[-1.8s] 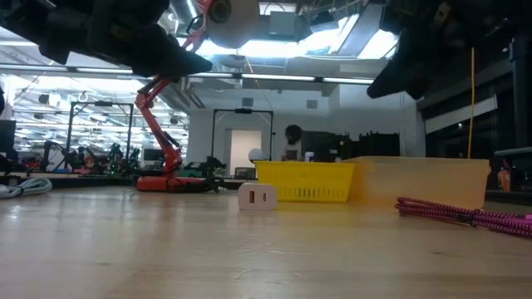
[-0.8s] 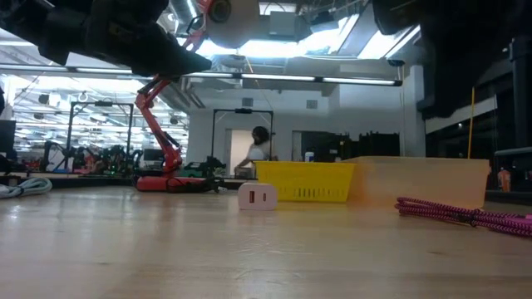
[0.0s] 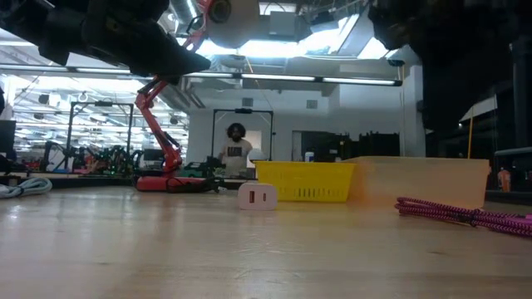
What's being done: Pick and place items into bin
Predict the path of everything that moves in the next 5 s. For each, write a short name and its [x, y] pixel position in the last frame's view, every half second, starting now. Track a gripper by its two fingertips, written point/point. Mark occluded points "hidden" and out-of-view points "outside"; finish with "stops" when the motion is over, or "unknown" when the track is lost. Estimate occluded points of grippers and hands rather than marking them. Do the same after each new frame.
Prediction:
pink braided cable: [474, 218] [474, 218] [474, 218] [472, 217] [464, 209] [451, 177] [435, 141] [409, 94] [396, 73] [385, 58] [363, 62]
robot's left gripper: [208, 64]/[208, 64] [208, 65]/[208, 65] [207, 67]/[207, 67] [207, 68]/[207, 68] [207, 68]/[207, 68] [204, 75]/[204, 75] stops
robot's right gripper: [431, 138]/[439, 142] [436, 198]/[451, 194] [434, 213]/[451, 209] [434, 231]/[449, 226] [439, 228]/[440, 227] [438, 217]/[438, 217] [387, 137]/[387, 137] [367, 78]/[367, 78] [337, 88]/[337, 88] [353, 40]/[353, 40] [352, 25]/[352, 25]

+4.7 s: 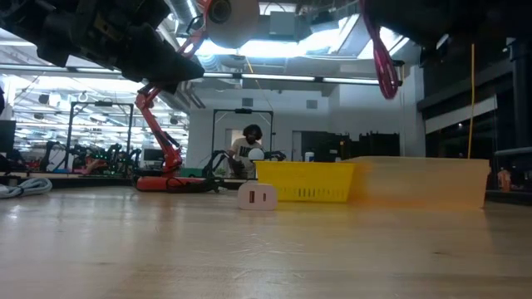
pink braided cable: [381, 51] [352, 70] [323, 88] [303, 102] [297, 111] [297, 122] [298, 133] [299, 144] [297, 152] [296, 151] hidden
robot's right gripper: [363, 19]/[363, 19] [340, 37]/[340, 37] [319, 71]/[319, 71] [286, 101]/[286, 101] [284, 111]/[284, 111] [287, 122]/[287, 122] [285, 143]/[285, 143] [286, 143]/[286, 143] [288, 155]/[288, 155] [285, 155]/[285, 155] [285, 167]/[285, 167]

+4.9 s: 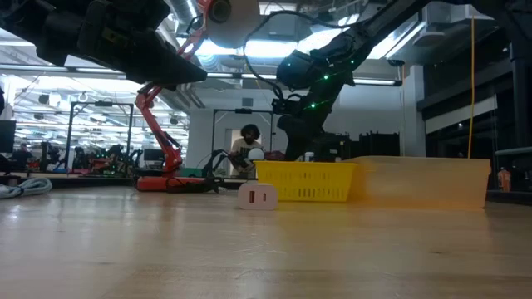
robot's left gripper: [205, 76]/[205, 76] [205, 76]/[205, 76] [205, 76]/[205, 76] [204, 77]/[204, 77] [206, 74]/[205, 73] [205, 64]/[205, 64] [206, 65]/[205, 65] [206, 65]/[205, 64] stops
robot's right gripper: [285, 167]/[285, 167] [285, 168]/[286, 167] [280, 155]/[282, 155] [285, 131]/[285, 131] [281, 110]/[281, 110] [312, 84]/[312, 84] [333, 64]/[333, 64] [333, 64]/[333, 64] [330, 62]/[329, 63] [300, 73]/[293, 83] [258, 106]/[251, 116]

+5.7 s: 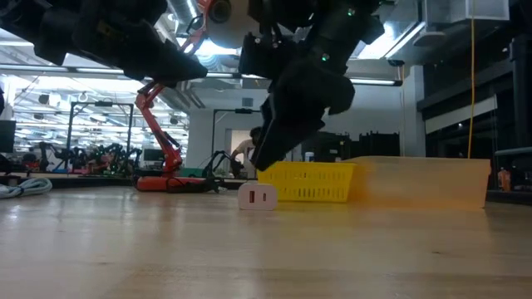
pale pink USB charger: [258, 197] [258, 197] [258, 197] [258, 197] [258, 197] [256, 196] [256, 196] [252, 166] [252, 129] [269, 91] [299, 47]
robot's right gripper: [258, 170]/[253, 166] [256, 187]/[253, 181] [255, 187]/[255, 182] [258, 190]/[257, 184] [256, 207]/[256, 197] [254, 204]/[253, 196] [255, 203]/[254, 197] [256, 175]/[254, 173] [255, 119]/[252, 122] [262, 125]/[260, 129] [297, 45]/[295, 54]

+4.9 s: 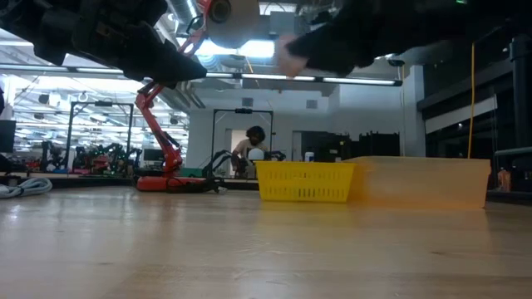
pale pink USB charger: [290, 56] [318, 29] [321, 47] [318, 89] [308, 132] [305, 146] [305, 151] hidden hidden hidden hidden
robot's left gripper: [205, 73]/[201, 71] [205, 73]/[201, 71] [204, 73]/[202, 71] [204, 73]/[202, 71] [205, 73]/[202, 71] [205, 73]/[202, 71] [205, 73]/[202, 71] [205, 73]/[202, 71] [205, 73]/[202, 71] [207, 66]/[204, 64] [185, 60]/[184, 59]
robot's right gripper: [287, 61]/[285, 70] [321, 31]/[317, 41] [316, 47]/[317, 53] [314, 82]/[319, 86] [297, 133]/[304, 132] [294, 148]/[301, 146] [295, 154]/[305, 150] [295, 154]/[304, 150] [287, 135]/[290, 134] [287, 95]/[287, 95] [304, 65]/[304, 65]

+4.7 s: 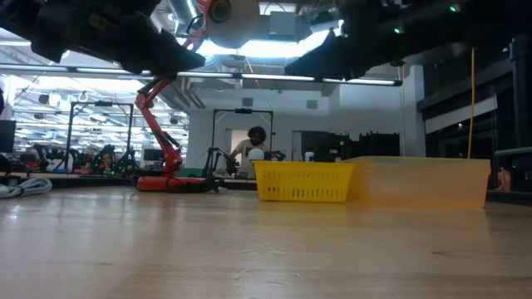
white coiled cable: [22, 189] [22, 189] [22, 189] [22, 189] [22, 189] [22, 189] [21, 188] [24, 188] [30, 188] [36, 188] [44, 188]
robot's left gripper: [203, 61]/[200, 60] [165, 74]/[165, 73] [106, 78]/[106, 78] [71, 91]/[71, 91] [62, 106]/[62, 106] [35, 124]/[46, 125] [4, 141]/[20, 147] outside/[1, 191] outside/[17, 191] [25, 179]/[42, 177] [23, 192]/[43, 190]
robot's right gripper: [285, 79]/[285, 79] [315, 60]/[315, 60] [313, 71]/[313, 72] stops

